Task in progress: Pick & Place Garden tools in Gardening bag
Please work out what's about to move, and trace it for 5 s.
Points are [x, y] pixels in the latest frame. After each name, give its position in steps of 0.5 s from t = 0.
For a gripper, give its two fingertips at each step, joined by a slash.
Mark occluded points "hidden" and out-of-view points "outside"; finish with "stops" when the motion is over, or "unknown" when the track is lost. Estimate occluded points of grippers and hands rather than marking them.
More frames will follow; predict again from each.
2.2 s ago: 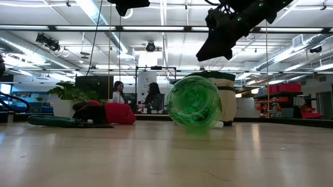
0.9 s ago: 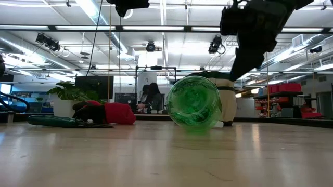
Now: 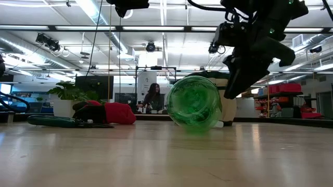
green spray bottle: [194, 103] [194, 103] [193, 103] [191, 102] [176, 103] [171, 103] [171, 103] [172, 103] [173, 103] [172, 98] [174, 87]
robot's right gripper: [228, 99]/[225, 98] [218, 107]/[213, 104] [222, 113]/[208, 103] [216, 112]/[200, 100] [203, 121]/[188, 108] [196, 116]/[183, 103] [196, 126]/[182, 112] [192, 125]/[180, 112] [193, 129]/[182, 117] [189, 124]/[185, 118] [189, 106]/[187, 100]

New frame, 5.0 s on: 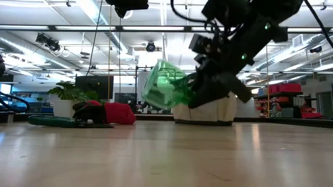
green spray bottle: [174, 87] [182, 56] [210, 40] [221, 50] [225, 61] [221, 69] [213, 69] [203, 71] [197, 71] [195, 69] [194, 69]
beige canvas bag with green trim: [204, 99] [204, 99] [204, 99] [204, 99] [204, 99] [204, 99] [204, 99] [201, 99] [198, 99] stops
robot's left gripper: [148, 7]/[147, 3] [147, 8]/[146, 4] [146, 10]/[145, 6] [146, 10]/[145, 6] [146, 11]/[145, 7] [145, 13]/[144, 9] [144, 15]/[143, 11] [143, 17]/[141, 13] [140, 20]/[139, 17] stops
robot's right gripper: [189, 106]/[187, 100] [196, 71]/[196, 68] [223, 48]/[222, 46] [236, 55]/[235, 53] [236, 64]/[236, 61] [235, 77]/[234, 74] [220, 67]/[220, 65] [218, 81]/[217, 79] [206, 72]/[206, 70] [204, 73]/[205, 71] [203, 73]/[204, 71]

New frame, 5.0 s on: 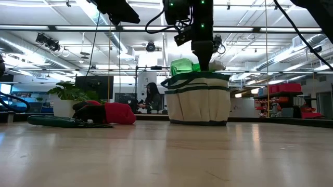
green spray bottle: [194, 69] [197, 77] [200, 86] stops
robot's left gripper: [139, 22]/[138, 19] [138, 24]/[136, 20] [136, 26]/[135, 22] [136, 27]/[134, 23] [135, 27]/[133, 24] [134, 29]/[132, 26] [132, 30]/[131, 27] stops
robot's right gripper: [203, 73]/[204, 71] [204, 75]/[204, 72] [205, 74]/[206, 70] [212, 74]/[213, 70] [217, 69]/[220, 67] [219, 71]/[223, 70] [217, 70]/[223, 71] [220, 72]/[226, 75] [225, 76]/[230, 79] [211, 66]/[216, 72] [208, 67]/[211, 71]

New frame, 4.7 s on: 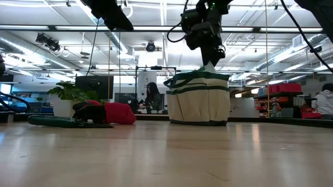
robot's left gripper: [132, 30]/[131, 27] [132, 31]/[130, 28] [132, 31]/[130, 28] [131, 31]/[130, 28] [131, 32]/[129, 29] [131, 32]/[129, 29] [125, 37]/[123, 34] [114, 50]/[112, 50] [114, 50]/[112, 50] [113, 75]/[110, 77] [113, 93]/[106, 97]
robot's right gripper: [205, 65]/[210, 71] [205, 66]/[208, 70] [203, 67]/[205, 69] [204, 70]/[205, 71] [207, 78]/[208, 78] [199, 64]/[200, 65] [186, 50]/[186, 52] [179, 34]/[179, 37] [179, 32]/[179, 35] [178, 28]/[177, 32] [179, 25]/[178, 28]

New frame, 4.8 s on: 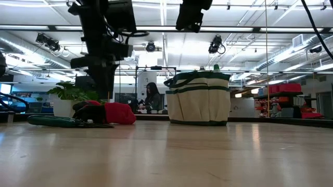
red and black gardening gloves: [105, 113] [105, 113] [105, 113] [106, 112] [109, 103] [122, 68] [150, 31] [167, 32] [176, 37] [182, 45] [187, 57]
robot's left gripper: [111, 89]/[107, 92] [113, 96]/[106, 99] [111, 109]/[104, 113] [109, 113]/[108, 114] [111, 103]/[110, 103] [125, 57]/[125, 57] [149, 19]/[149, 19] [163, 19]/[163, 18] [173, 22]/[173, 21] [179, 35]/[179, 34] [185, 50]/[185, 49]
robot's right gripper: [179, 25]/[178, 29] [179, 25]/[178, 28] [179, 25]/[179, 28] [179, 24]/[178, 28] [188, 37]/[188, 39] [196, 43]/[196, 45] [202, 37]/[201, 39] [202, 34]/[202, 36] [203, 32]/[202, 34] [200, 32]/[200, 34] [198, 31]/[197, 33]

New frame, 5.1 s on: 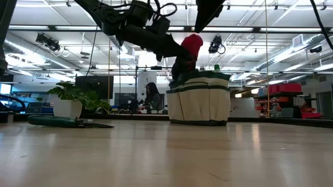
red and black gardening gloves: [187, 59] [188, 61] [189, 63] [190, 62] [190, 61] [190, 62] [187, 66] [184, 72] [184, 72] [185, 71] [187, 69]
robot's left gripper: [186, 52]/[187, 52] [190, 48]/[190, 48] [189, 59]/[190, 59] [187, 60]/[187, 59] [192, 50]/[193, 49] [194, 53]/[195, 52] [183, 70]/[183, 70] [181, 75]/[182, 75] [182, 76]/[182, 76] [182, 75]/[185, 74] [176, 65]/[180, 64]

